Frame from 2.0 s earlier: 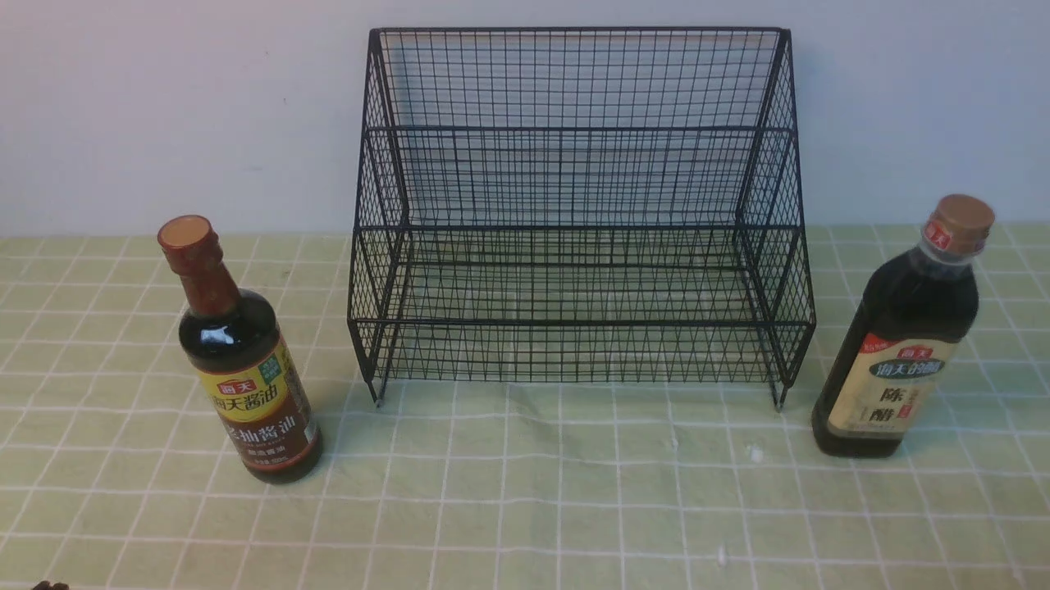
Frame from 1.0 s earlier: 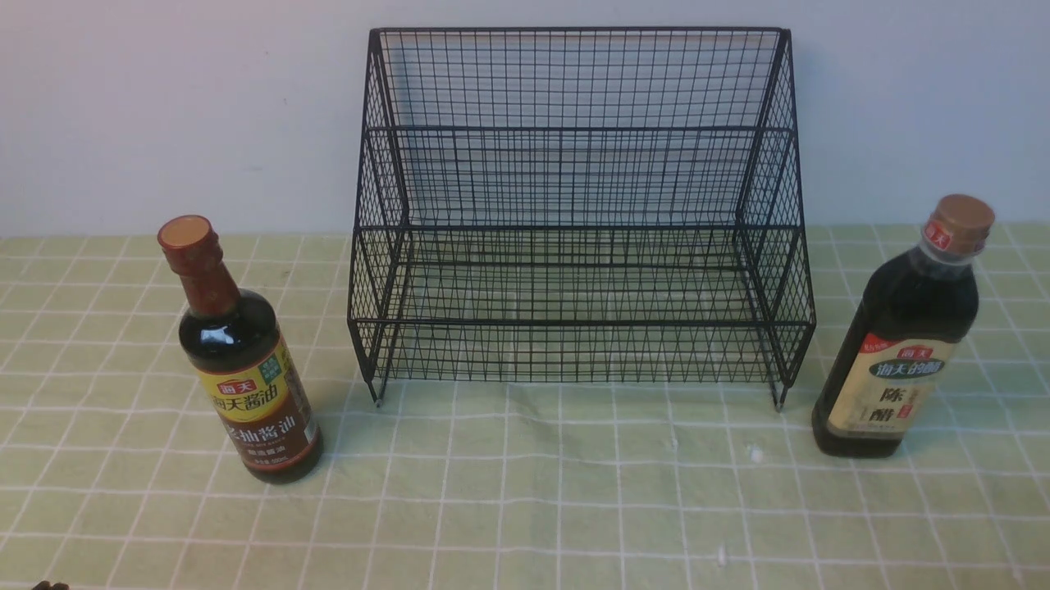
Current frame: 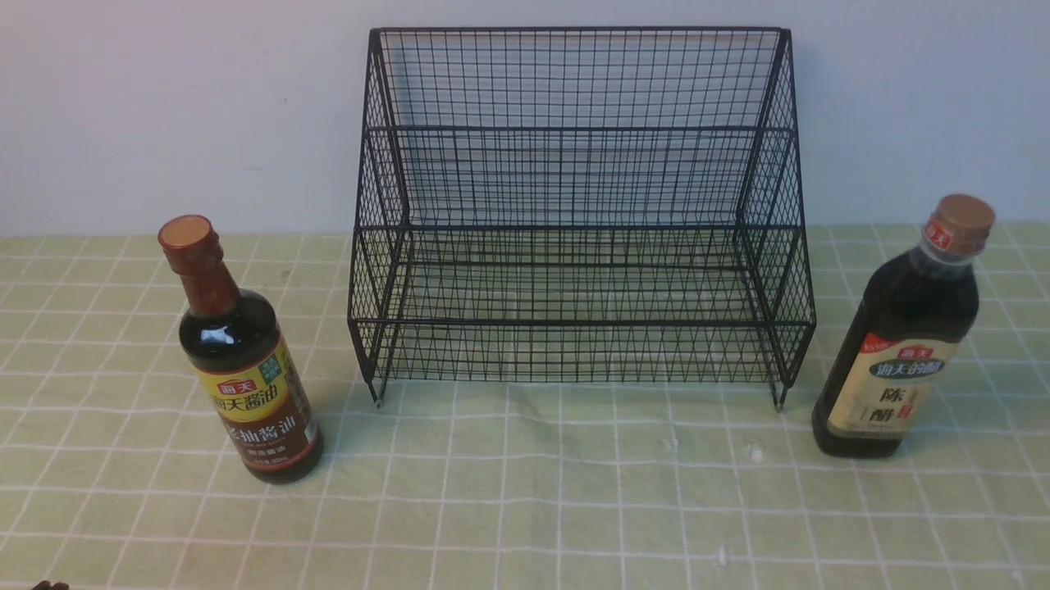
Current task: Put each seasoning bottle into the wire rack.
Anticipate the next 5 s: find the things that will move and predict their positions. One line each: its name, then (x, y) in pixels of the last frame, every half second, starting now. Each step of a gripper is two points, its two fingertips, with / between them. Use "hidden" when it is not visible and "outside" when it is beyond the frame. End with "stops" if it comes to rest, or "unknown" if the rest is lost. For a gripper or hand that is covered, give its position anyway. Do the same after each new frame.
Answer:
dark vinegar bottle with beige label: (901, 334) (901, 334) (903, 335) (907, 336) (959, 226) (914, 85) (787, 53) (766, 136) (751, 185) (743, 192) (744, 191)
robot's right gripper: outside outside (949, 196)/(1038, 194) (899, 246)/(969, 247) (987, 160)/(1041, 154) outside outside (749, 4)/outside (735, 86)/(771, 77) (729, 86)/(774, 80) (732, 80)/(781, 78)

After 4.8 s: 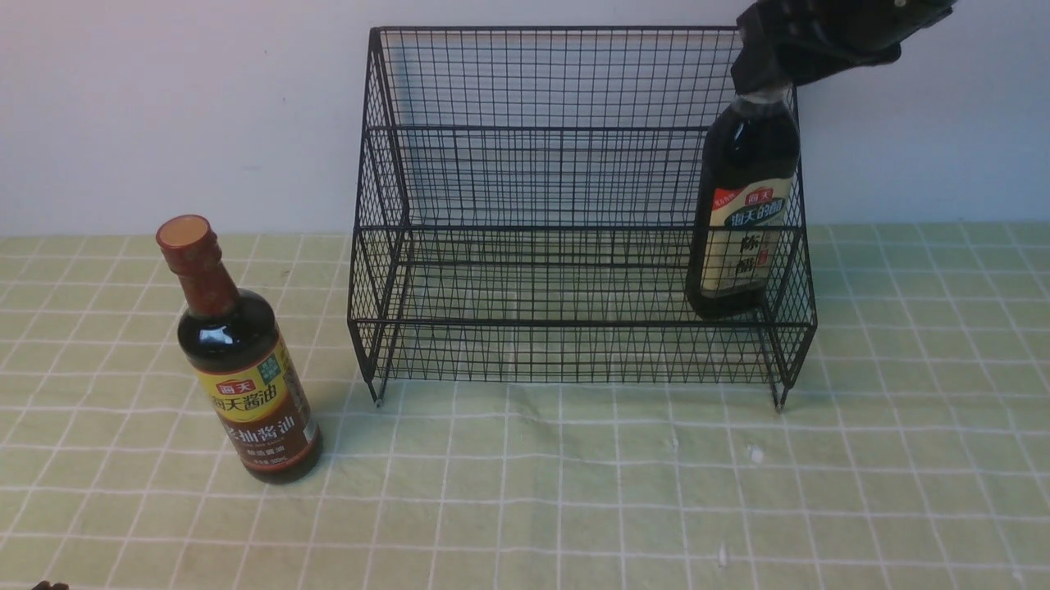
dark vinegar bottle with beige label: (743, 192) (744, 189) (718, 188) (704, 187) (731, 185) (738, 185) (726, 186) stops
robot's right gripper: (730, 84)/(778, 82) (735, 79)/(779, 77) (735, 71)/(776, 76) (736, 71)/(775, 81) (758, 68)/(800, 71) (736, 72)/(779, 72) (739, 41)/(811, 43) outside outside outside outside

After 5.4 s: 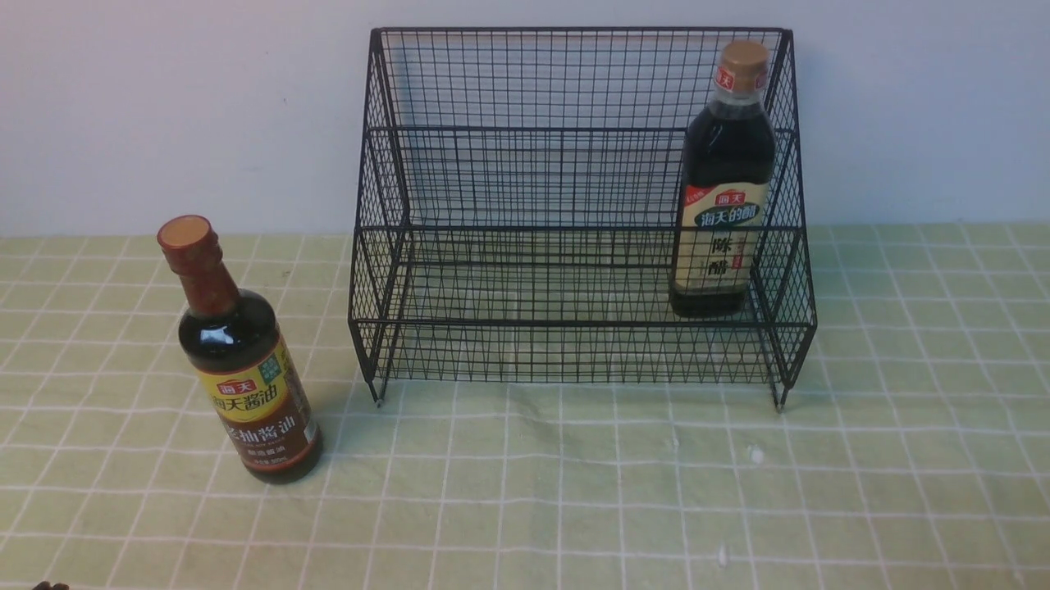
soy sauce bottle with yellow label: (243, 356) (243, 356) (243, 356) (243, 356) (243, 356) (240, 339) (227, 257) (214, 174) (266, 104) (392, 75) (450, 86)
robot's left gripper: outside outside outside outside outside (74, 162)/(179, 173) (215, 238)/(284, 247) (201, 198)/(238, 203) outside outside outside

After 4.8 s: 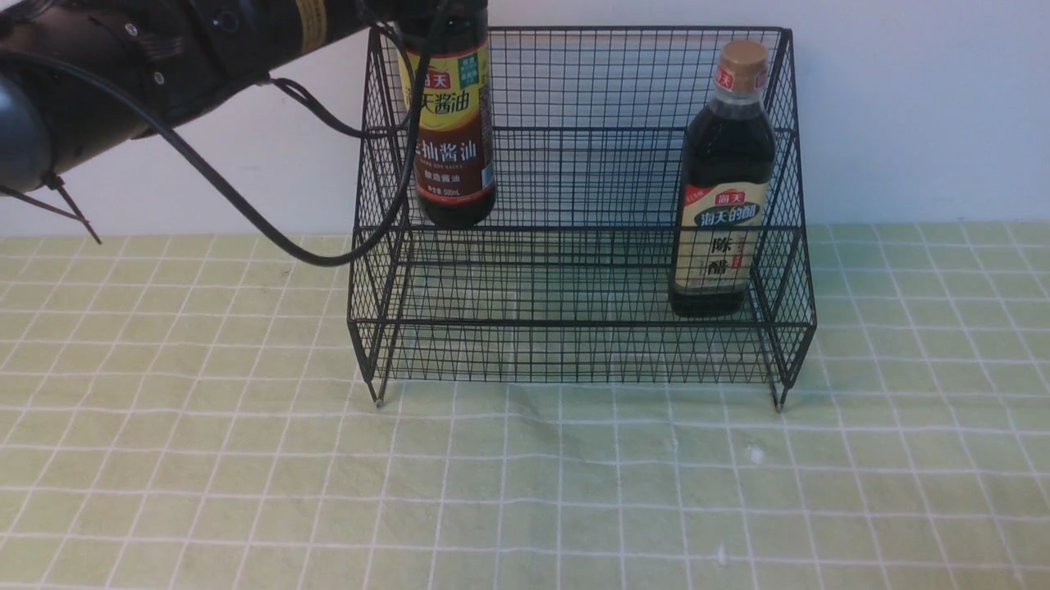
soy sauce bottle with yellow label: (446, 80) (456, 95) (454, 119) (466, 163) (473, 177) (478, 183) stops
robot's left gripper: outside outside outside (491, 52)/(517, 60) (493, 64)/(524, 73) (488, 19)/(528, 33) outside outside (190, 100)/(194, 100) (44, 228)/(49, 228) outside

